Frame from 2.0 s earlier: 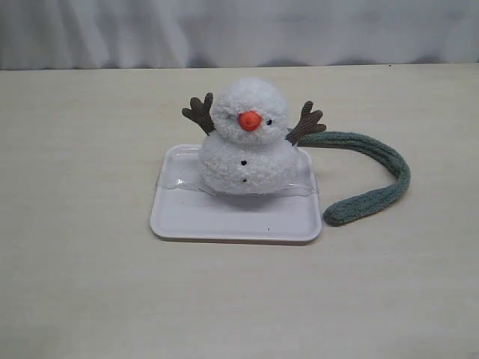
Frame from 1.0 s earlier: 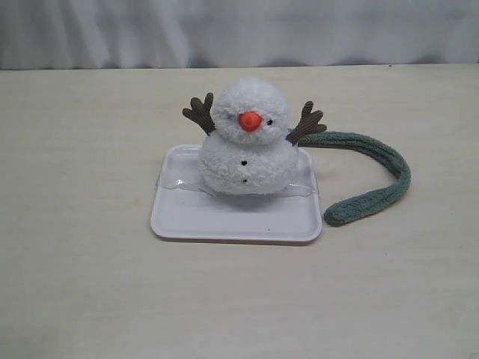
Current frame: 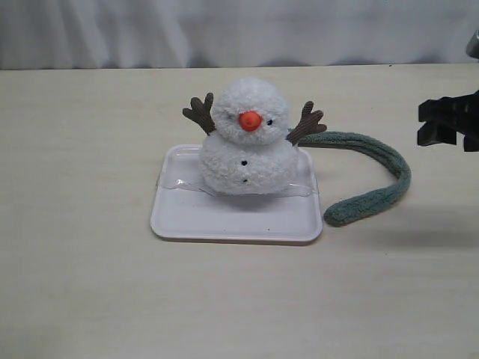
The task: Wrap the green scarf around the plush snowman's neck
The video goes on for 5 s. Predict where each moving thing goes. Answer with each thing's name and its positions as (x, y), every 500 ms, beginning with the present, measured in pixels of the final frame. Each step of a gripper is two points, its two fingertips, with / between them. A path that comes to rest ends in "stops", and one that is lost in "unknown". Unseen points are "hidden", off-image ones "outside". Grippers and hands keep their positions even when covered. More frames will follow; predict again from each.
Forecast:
green scarf: (367, 175) (367, 175) (367, 176) (367, 176) (352, 168) (316, 145) (281, 123) (259, 112) (251, 126) (251, 129) (253, 132)
right gripper: (418, 138)/(419, 113) (376, 116)/(373, 97) (372, 131)/(369, 114) (368, 146)/(365, 132) (354, 147)/(351, 134) (325, 127)/(322, 113) (296, 107)/(293, 93) (268, 101)/(266, 87) (241, 114)/(241, 100) (243, 119)/(243, 104) (241, 117)/(245, 103)

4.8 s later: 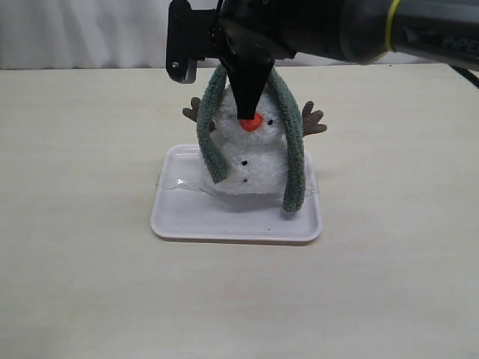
right gripper: (246, 118)/(246, 103) (234, 116)/(244, 103) (226, 105)/(242, 95) (225, 74)/(250, 74) (220, 76)/(248, 80) (220, 81)/(254, 73) (228, 74)/(266, 70) (252, 100)/(281, 105) (244, 100)/(275, 97) (245, 93)/(268, 96) (238, 91)/(267, 85)

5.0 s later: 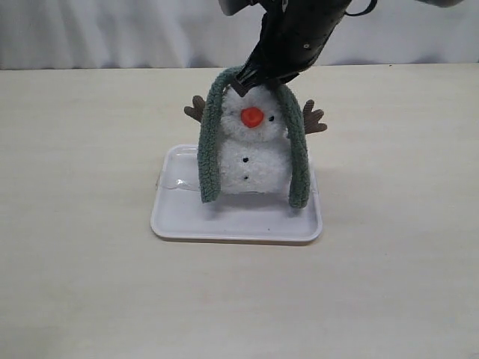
right gripper: (238, 91)/(267, 85) (242, 95)/(275, 90) (246, 98)/(284, 95) (251, 102)/(292, 99) (283, 149)/(294, 133) (283, 168)/(295, 157) (276, 180)/(295, 180) (268, 191)/(296, 203) (264, 193)/(279, 213) (270, 187)/(274, 186) (270, 160)/(272, 141)

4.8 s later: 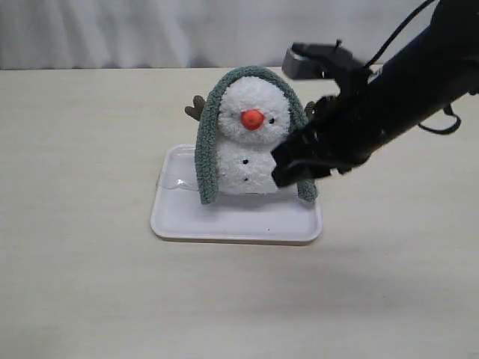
green scarf: (253, 131) (254, 129) (255, 127) (255, 129) (255, 132) (255, 135) (256, 139) stops
white plush snowman: (252, 138) (253, 135) (253, 132) (253, 133) (253, 135) (254, 139) (256, 143) (257, 147) stops
left gripper: outside outside outside outside outside outside outside outside (144, 135)/(122, 109) (192, 145)/(175, 119) (215, 157)/(206, 131)
right gripper: (278, 179)/(275, 156) (259, 130)/(268, 119) (240, 81)/(260, 82) (235, 61)/(258, 69) (234, 48)/(256, 62) (237, 61)/(260, 73) (243, 91)/(268, 96) (245, 101)/(271, 104) (245, 102)/(272, 105) (247, 105)/(273, 107) (254, 114)/(278, 114)

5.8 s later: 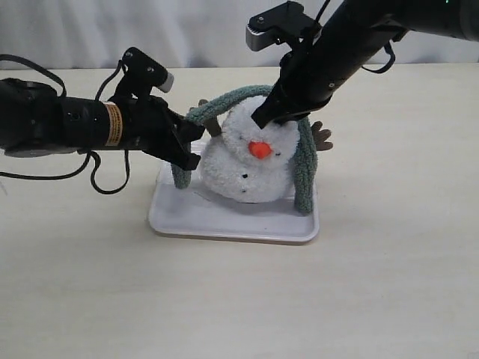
green scarf: (249, 139) (254, 142) (259, 145) (262, 147) (264, 165) (263, 167) (263, 164) (261, 160) (259, 156) stops
white plush snowman: (254, 150) (254, 147) (254, 143) (254, 141) (260, 155) (258, 157) (257, 153) (256, 148) (256, 142) (261, 144) (258, 140)
left gripper: (199, 159)/(204, 132) (213, 172)/(213, 152) (226, 185)/(223, 172) (232, 197)/(226, 190) (232, 196)/(225, 189) (231, 192)/(224, 184) (225, 195)/(219, 187) (215, 190)/(208, 178) (205, 182)/(196, 166) (200, 177)/(190, 160) (201, 178)/(191, 160)
right gripper: (257, 121)/(279, 120) (256, 86)/(283, 88) (256, 52)/(287, 56) (236, 48)/(259, 52) (240, 92)/(261, 98) (228, 103)/(250, 105) (234, 105)/(256, 104) (221, 102)/(242, 104) (202, 97)/(221, 106) (197, 111)/(214, 120) (208, 70)/(229, 81)

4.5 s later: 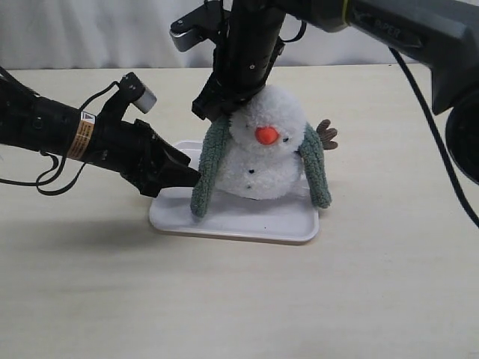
green scarf: (260, 160) (258, 158) (257, 156) (257, 156) (256, 156) (255, 157) (255, 170) (258, 177) (258, 177) (256, 178) (253, 177)
white plush snowman: (261, 144) (258, 140) (255, 136) (255, 136) (255, 136) (255, 136) (255, 143) stops
left gripper: (200, 177)/(190, 160) (201, 178)/(191, 160) (201, 179)/(192, 161) (202, 179)/(193, 161) (204, 176)/(195, 158) (207, 170)/(198, 153) (219, 177)/(213, 167) (225, 178)/(220, 170) (229, 179)/(224, 171) (234, 181)/(228, 172) (238, 184)/(231, 174)
right gripper: (197, 111)/(214, 120) (208, 70)/(229, 81) (219, 28)/(245, 43) (298, 111)/(315, 124) (297, 159)/(316, 163) (285, 182)/(308, 182) (280, 199)/(304, 205) (277, 214)/(300, 220) (270, 215)/(288, 217) (263, 213)/(275, 210) (251, 211)/(257, 204)

